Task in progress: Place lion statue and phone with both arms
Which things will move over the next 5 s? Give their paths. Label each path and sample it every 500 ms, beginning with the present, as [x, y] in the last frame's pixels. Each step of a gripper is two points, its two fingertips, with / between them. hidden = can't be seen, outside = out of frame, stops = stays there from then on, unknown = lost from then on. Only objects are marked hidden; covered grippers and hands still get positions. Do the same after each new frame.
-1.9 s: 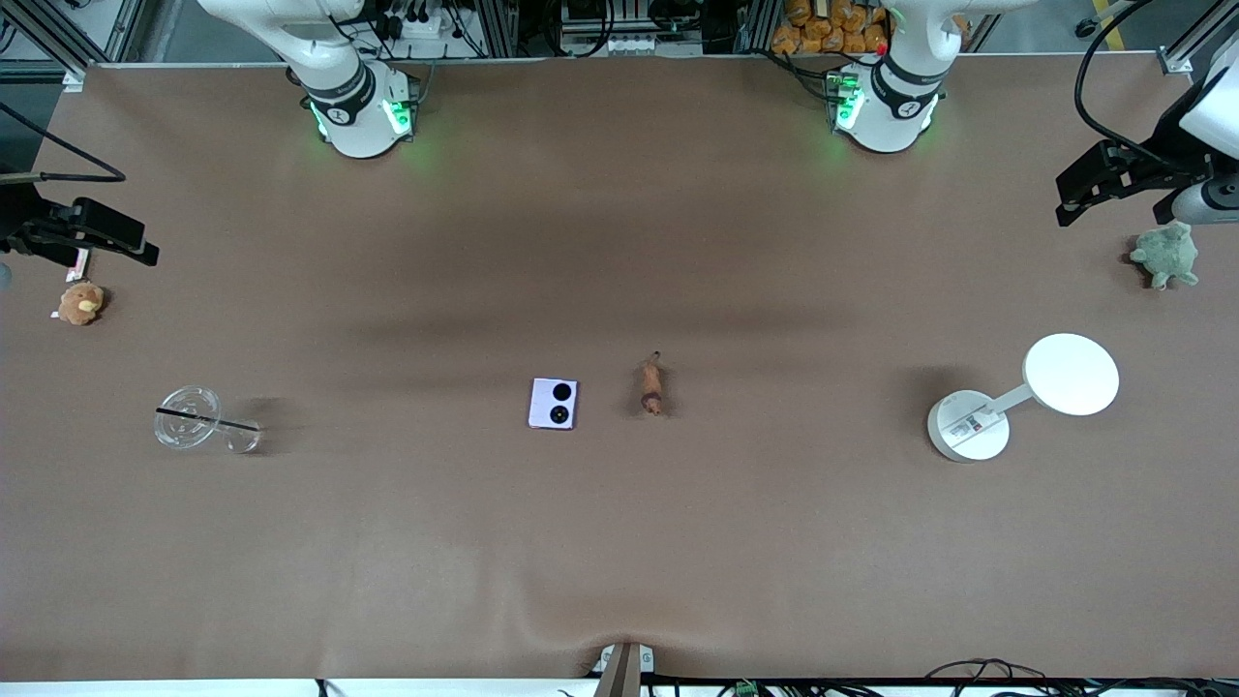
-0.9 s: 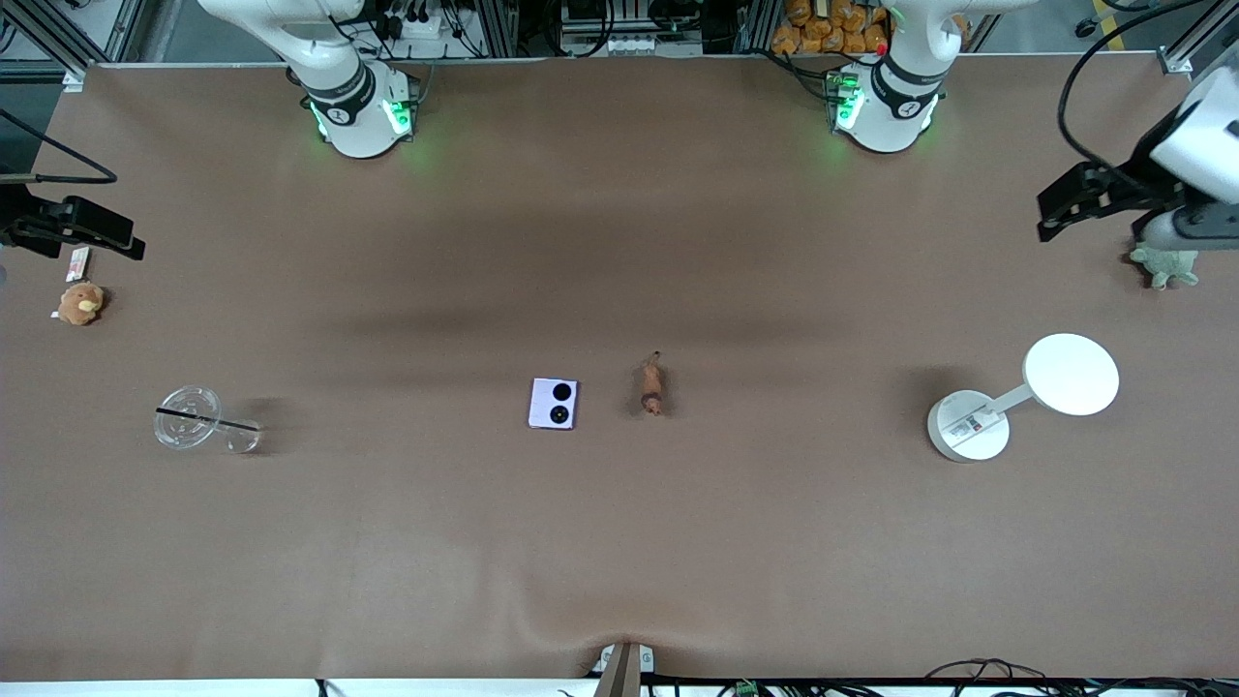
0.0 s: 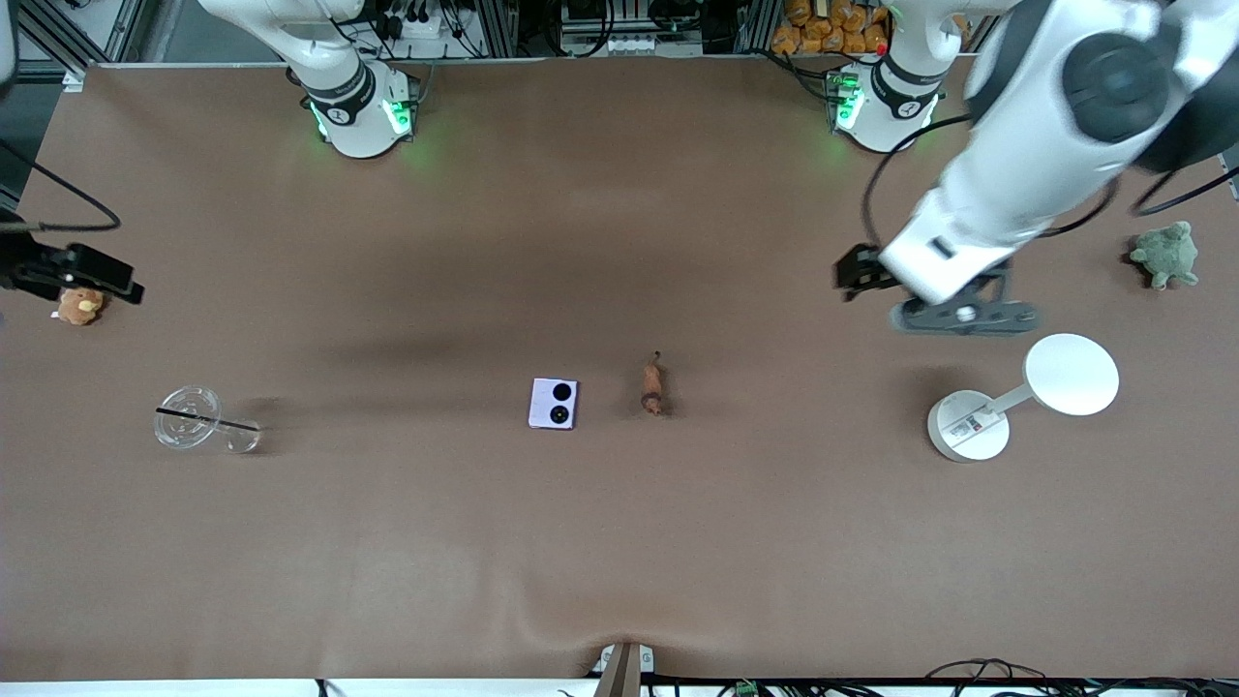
lavender folded phone: [554, 403] [554, 403] [554, 403] [554, 403] [554, 403] [554, 403] [554, 403] [554, 403] [554, 403] [510, 404] [464, 405]
robot's left gripper: [849, 298]/[923, 300] [744, 345]/[809, 343] [686, 376]/[746, 370] [641, 392]/[696, 383] [624, 404]/[674, 396] [636, 408]/[662, 404] [653, 426]/[674, 422] [746, 432]/[769, 430] [831, 425]/[854, 426] [851, 424]/[873, 425] [890, 440]/[911, 441]
robot's right gripper: [64, 294]/[139, 296] [168, 306]/[238, 300] [217, 305]/[281, 298] [299, 322]/[353, 316] [380, 407]/[427, 408] [441, 421]/[490, 418] [478, 394]/[529, 398] [514, 402]/[563, 408] [524, 405]/[573, 411] [536, 402]/[585, 407] [532, 410]/[574, 415]

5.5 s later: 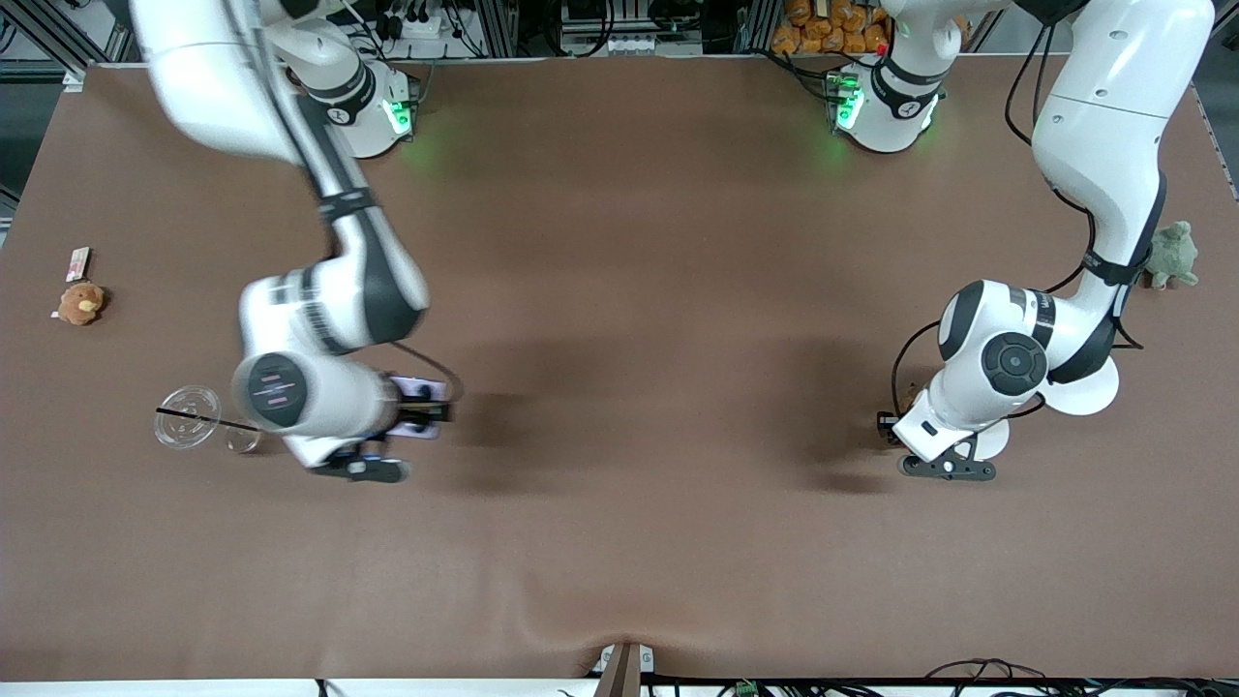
lavender folded phone: [414, 407] [331, 425] [297, 435] stops
robot's left gripper: [892, 440]/[913, 441] [893, 441]/[914, 443] [898, 443]/[919, 444] [893, 443]/[936, 445] [883, 444]/[940, 449] [918, 434]/[986, 439] [993, 393]/[1076, 390] [1052, 306]/[1137, 297] [1060, 229]/[1145, 224] [1045, 209]/[1130, 204] [1049, 212]/[1132, 206]
robot's right gripper: [395, 408]/[444, 413] [268, 421]/[315, 420] [280, 440]/[326, 437] [268, 438]/[315, 436] [254, 437]/[308, 435] [150, 404]/[220, 401] [24, 277]/[110, 277] [26, 235]/[103, 239] [31, 228]/[107, 232] [13, 225]/[90, 229] [11, 226]/[90, 230]

